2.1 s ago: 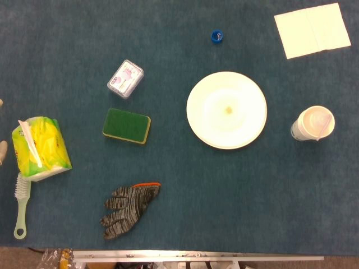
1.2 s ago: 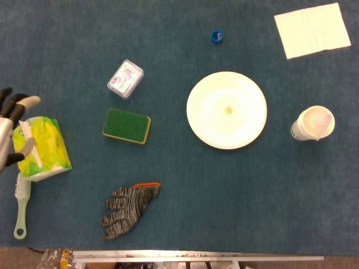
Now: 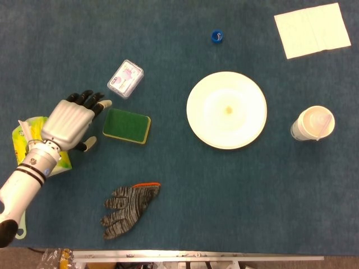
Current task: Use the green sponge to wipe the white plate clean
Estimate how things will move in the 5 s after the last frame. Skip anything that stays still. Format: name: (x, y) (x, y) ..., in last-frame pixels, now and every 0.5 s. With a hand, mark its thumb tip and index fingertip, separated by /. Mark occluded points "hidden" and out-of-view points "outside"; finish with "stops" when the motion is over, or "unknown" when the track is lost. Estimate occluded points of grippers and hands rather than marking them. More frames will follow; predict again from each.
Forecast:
green and yellow sponge: (127, 126) (127, 126) (127, 128) (136, 127) (155, 124) (178, 124) (194, 126) (196, 121) stops
left robot hand: (94, 138)/(110, 103) (104, 139)/(119, 105) (109, 139)/(123, 108) (118, 137)/(131, 109) (136, 133)/(151, 104) (159, 133)/(175, 105) (176, 133)/(191, 105) (176, 130)/(192, 96) (171, 130)/(188, 87) (149, 127)/(165, 81) (123, 124)/(135, 74)

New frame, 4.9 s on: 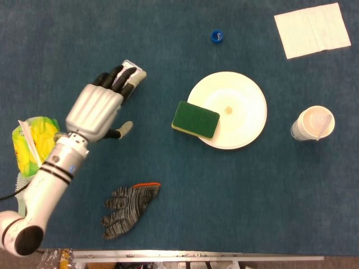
green and yellow sponge: (196, 120) (196, 120) (196, 120) (196, 120) (196, 120) (196, 120) (196, 120) (196, 120) (196, 120) (197, 120) (204, 119)
left robot hand: (131, 123)/(145, 74) (92, 125)/(97, 74) (68, 129)/(68, 76) (61, 131)/(59, 77) (62, 131)/(60, 77) (65, 132)/(63, 78) (67, 134)/(64, 80) (66, 135)/(63, 82) (66, 135)/(62, 82) stops
right robot hand: outside (332, 109)/(330, 80) (302, 109)/(300, 75) (262, 112)/(257, 76) (233, 120)/(225, 83) (206, 129)/(194, 87) (193, 133)/(179, 90) (192, 135)/(178, 93) (194, 136)/(180, 96) (195, 136)/(183, 100) (202, 133)/(190, 100)

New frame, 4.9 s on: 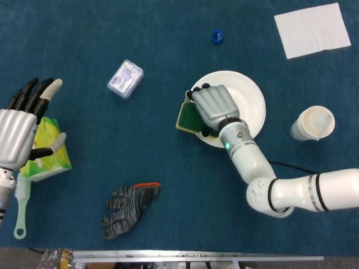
green and yellow sponge: (200, 120) (218, 114) (233, 116) (225, 117) (212, 112) (212, 106) (202, 110) (191, 110) (199, 109) (216, 110) (214, 112)
white plate: (225, 109) (225, 109) (225, 109) (224, 109) (222, 109) (220, 109) (219, 110) stops
right robot hand: (198, 134)/(187, 101) (217, 129)/(203, 95) (232, 131)/(219, 98) (225, 133)/(211, 99) (211, 128)/(197, 94) (211, 122)/(199, 88) (201, 126)/(189, 92) (191, 126)/(178, 92) (198, 126)/(185, 91) (215, 126)/(202, 93) (213, 128)/(200, 95)

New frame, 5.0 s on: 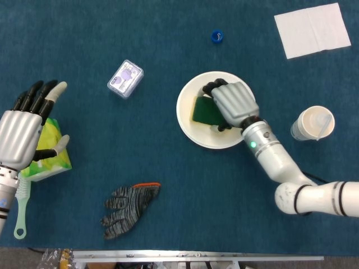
green and yellow sponge: (214, 112) (190, 110) (200, 110) (208, 110) (197, 118) (176, 120) (160, 123) stops
left robot hand: (67, 137)/(65, 83) (64, 137)/(60, 84) (65, 138)/(61, 84) (67, 138)/(65, 85) (69, 138)/(67, 84) (66, 138)/(64, 85) (65, 138)/(62, 84) (62, 136)/(58, 82) (52, 131)/(48, 76) (34, 121)/(28, 66) (9, 116)/(5, 64)
right robot hand: (213, 128)/(200, 95) (190, 126)/(177, 92) (198, 126)/(187, 92) (207, 127)/(195, 92) (197, 135)/(182, 100) (176, 136)/(160, 101) (168, 137)/(146, 88) (190, 124)/(166, 68) (252, 101)/(235, 41) (336, 94)/(338, 37) outside

